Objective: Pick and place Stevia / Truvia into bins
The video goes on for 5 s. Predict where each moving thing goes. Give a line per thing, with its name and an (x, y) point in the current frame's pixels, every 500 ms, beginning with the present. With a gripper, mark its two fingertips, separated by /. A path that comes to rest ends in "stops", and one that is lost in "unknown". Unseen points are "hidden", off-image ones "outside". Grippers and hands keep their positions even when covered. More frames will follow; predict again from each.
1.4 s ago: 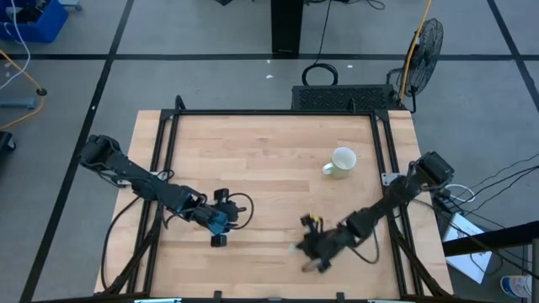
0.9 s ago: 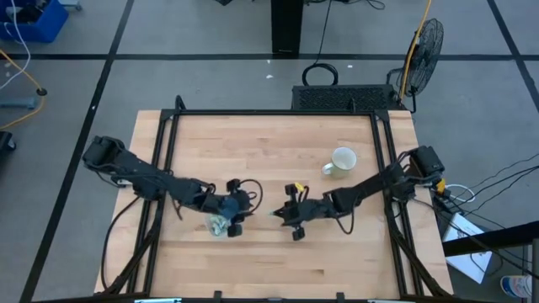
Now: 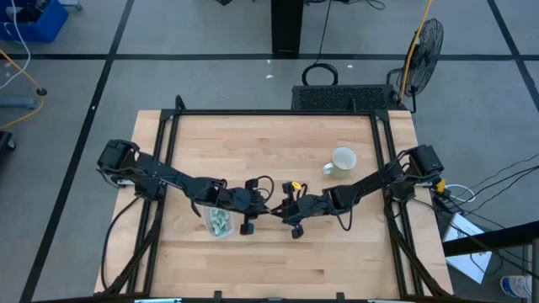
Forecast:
small pale green sweetener packet: (270, 212) (256, 210) hidden hidden (220, 215) stops
robot's left gripper: (270, 211)/(269, 214) (247, 209)/(247, 209) (216, 222)/(216, 223) (226, 220)/(226, 228) (218, 211)/(218, 220) (204, 188)/(202, 198) (209, 185)/(207, 194) (211, 180)/(209, 188) (215, 178)/(213, 186) stops
robot's right gripper: (270, 211)/(270, 209) (275, 214)/(274, 206) (278, 220)/(277, 211) (278, 220)/(277, 211) (295, 216)/(294, 206) (326, 204)/(326, 194) (343, 201)/(341, 192) (350, 196)/(347, 188) (349, 198)/(346, 190) (345, 201)/(342, 194) (345, 205)/(342, 197)

